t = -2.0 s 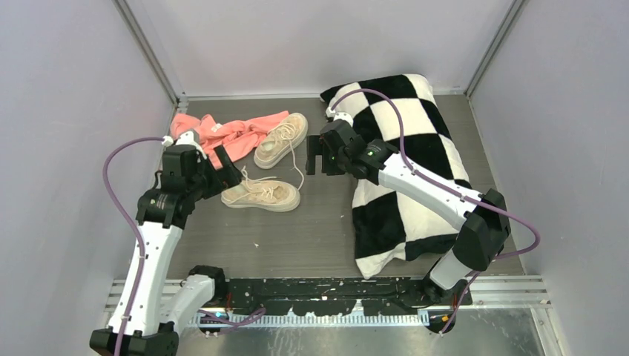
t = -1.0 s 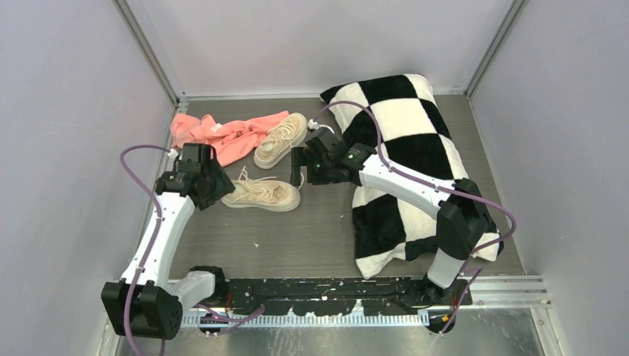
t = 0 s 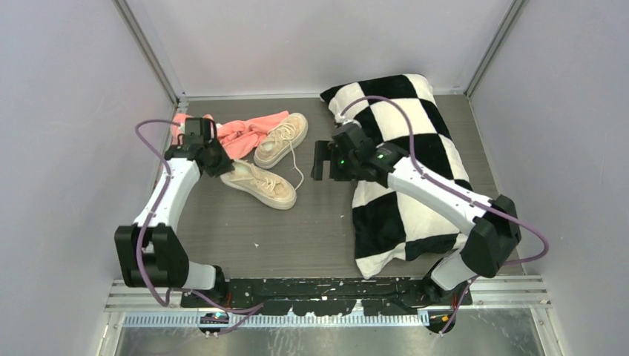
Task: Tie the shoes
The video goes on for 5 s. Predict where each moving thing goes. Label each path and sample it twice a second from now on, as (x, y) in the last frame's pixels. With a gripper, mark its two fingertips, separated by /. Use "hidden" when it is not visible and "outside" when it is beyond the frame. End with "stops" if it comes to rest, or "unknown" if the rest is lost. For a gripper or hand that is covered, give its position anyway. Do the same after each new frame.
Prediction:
beige lace-up sneaker: (259, 185) (286, 211) (313, 236) (318, 246) (318, 252) (316, 245) (309, 245) (305, 247) (305, 247) (308, 245) (324, 242)
robot's left gripper: (232, 169)/(233, 168) (269, 152)/(270, 152) (306, 210)/(307, 210) (268, 121)/(269, 121) (304, 218)/(305, 217) (304, 212)/(304, 212) (289, 215)/(290, 216) (282, 218)/(283, 218) (283, 218)/(284, 218) (287, 213)/(288, 214) (318, 205)/(322, 205)
robot's right gripper: (313, 175)/(342, 175) (352, 141)/(382, 146) (354, 151)/(383, 157) (348, 161)/(376, 169) (340, 170)/(366, 179) (332, 176)/(355, 185) (327, 208)/(344, 215) (319, 222)/(339, 222) (314, 214)/(327, 209) (327, 208)/(327, 208) (361, 203)/(361, 203)

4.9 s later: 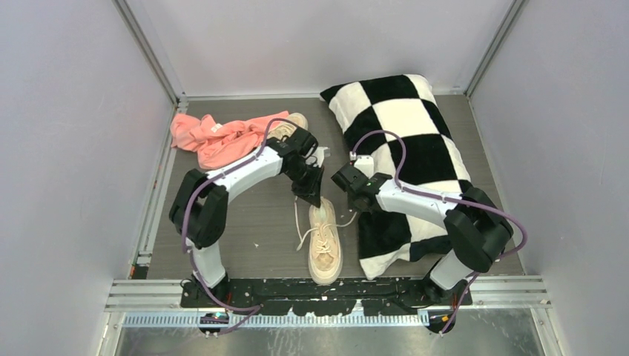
black and white checkered pillow: (408, 173) (418, 169) stops
robot's left gripper: (319, 205)/(320, 205) (298, 205)/(314, 206) (286, 221)/(299, 220) (296, 218)/(297, 218) (294, 202)/(295, 202) (281, 199)/(282, 199) (289, 195)/(290, 196) (302, 185)/(302, 185) (299, 189)/(299, 189) (293, 192)/(294, 192) (293, 193)/(294, 193)
robot's right gripper: (360, 204)/(360, 204) (380, 199)/(381, 199) (364, 198)/(364, 198) (359, 197)/(359, 197) (326, 186)/(326, 186) (300, 192)/(300, 192) (291, 212)/(293, 212) (326, 181)/(339, 184) (304, 221)/(316, 215) (278, 240)/(290, 230) (276, 244)/(284, 236)

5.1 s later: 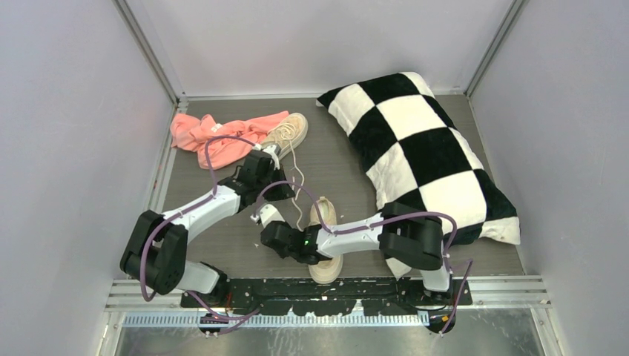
robot's left gripper: (293, 194)/(294, 193) (291, 196)/(292, 196) (284, 207)/(299, 205) (310, 220)/(317, 221) (321, 222)/(321, 222) (321, 219)/(322, 219) (321, 219)/(321, 219) (321, 220)/(322, 220) (312, 213)/(320, 213) (303, 211)/(315, 205) (312, 207)/(314, 205)
robot's right gripper: (277, 243)/(282, 238) (296, 233)/(296, 233) (322, 237)/(322, 237) (332, 236)/(333, 236) (335, 236)/(335, 236) (335, 239)/(335, 239) (333, 241)/(333, 240) (324, 225)/(325, 225) stops

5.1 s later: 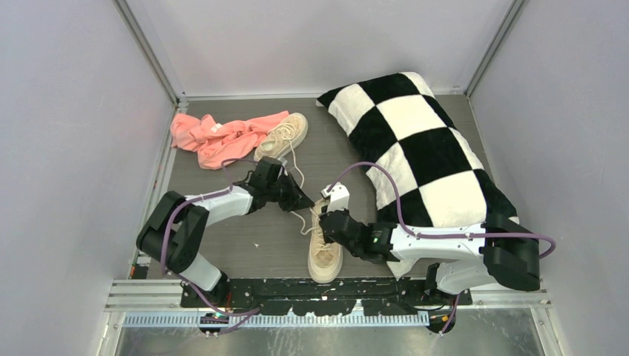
robot's left gripper: (313, 204)/(313, 204) (309, 196)/(310, 196) (313, 189)/(314, 189) (287, 203)/(300, 197) (288, 215)/(300, 210) (292, 208)/(293, 207) (259, 214)/(260, 214) (266, 231)/(266, 231) (292, 222)/(293, 222) (338, 196)/(338, 197) (343, 196)/(344, 196)
robot's right gripper: (322, 221)/(322, 221) (319, 211)/(338, 203) (307, 212)/(311, 209) (316, 197)/(316, 197) (320, 197)/(320, 197) (321, 199)/(321, 199) (317, 178)/(318, 178) (303, 181)/(304, 181) (288, 185)/(304, 182) (354, 164)/(374, 173) (338, 182)/(350, 198)

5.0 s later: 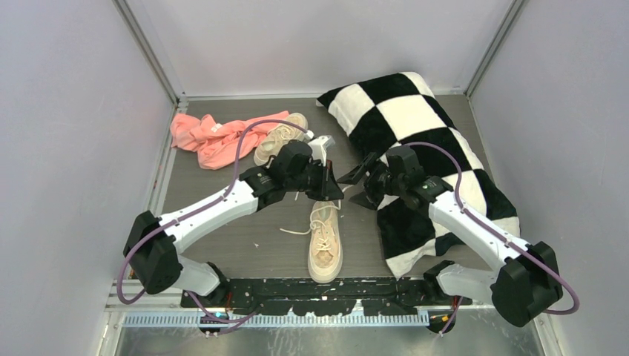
robot's left gripper: (343, 196)/(344, 196) (329, 198)/(343, 201) (274, 225)/(290, 218) (284, 228)/(298, 220) (281, 238)/(293, 230) (288, 235)/(291, 233) (273, 207)/(274, 207) (265, 203)/(266, 202) (260, 224)/(261, 224) (261, 206)/(262, 205) (250, 228)/(251, 227)
robot's right gripper: (338, 182)/(350, 198) (350, 184)/(350, 185) (356, 191)/(356, 191) (356, 191)/(357, 192) (357, 191)/(357, 192) (357, 192)/(357, 192) (364, 178)/(364, 179) (387, 179)/(387, 179) (405, 205)/(406, 205) (419, 199)/(420, 199) (421, 205)/(422, 205)

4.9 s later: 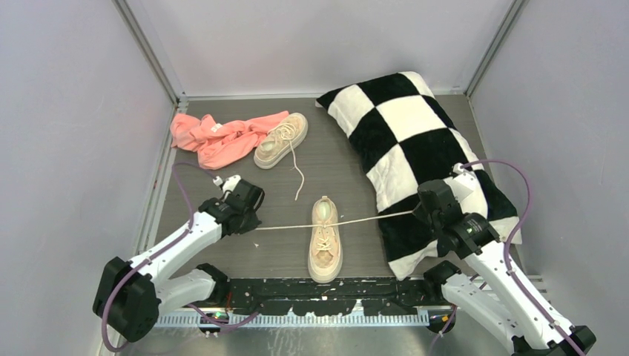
robot's left gripper: (251, 225)/(252, 224) (251, 223)/(259, 220) (276, 210)/(294, 201) (290, 235)/(303, 216) (299, 230)/(306, 215) (302, 223)/(302, 222) (300, 222)/(301, 221) (301, 220)/(301, 219) (299, 220)/(300, 219) (298, 222)/(298, 221) (292, 224)/(292, 224)
robot's right gripper: (422, 205)/(422, 205) (409, 198)/(426, 208) (378, 190)/(401, 202) (352, 209)/(372, 222) (351, 215)/(364, 236) (346, 213)/(356, 232) (343, 216)/(353, 237) (343, 216)/(353, 238) (362, 224)/(362, 224) (376, 225)/(376, 225) (372, 225)/(373, 225)

